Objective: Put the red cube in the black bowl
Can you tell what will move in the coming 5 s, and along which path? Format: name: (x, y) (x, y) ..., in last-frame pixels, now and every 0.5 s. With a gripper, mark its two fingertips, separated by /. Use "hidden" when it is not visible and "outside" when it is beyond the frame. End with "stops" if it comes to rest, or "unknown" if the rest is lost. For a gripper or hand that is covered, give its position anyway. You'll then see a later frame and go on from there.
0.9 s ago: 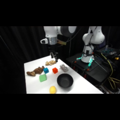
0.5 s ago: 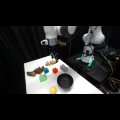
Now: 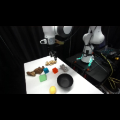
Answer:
red cube: (55, 70) (55, 70) (55, 70) (55, 70) (55, 70) (55, 70) (55, 70) (57, 70) (61, 71) (64, 73) (67, 78)
robot gripper: (56, 60)/(51, 57) (54, 62)/(50, 59) (55, 65)/(51, 62) (56, 68)/(52, 65) (56, 71)/(53, 68) (57, 72)/(54, 69) (57, 71)/(54, 68) (58, 71)/(56, 69) (62, 72)/(60, 69) (66, 74)/(63, 71) (69, 79)/(65, 75)

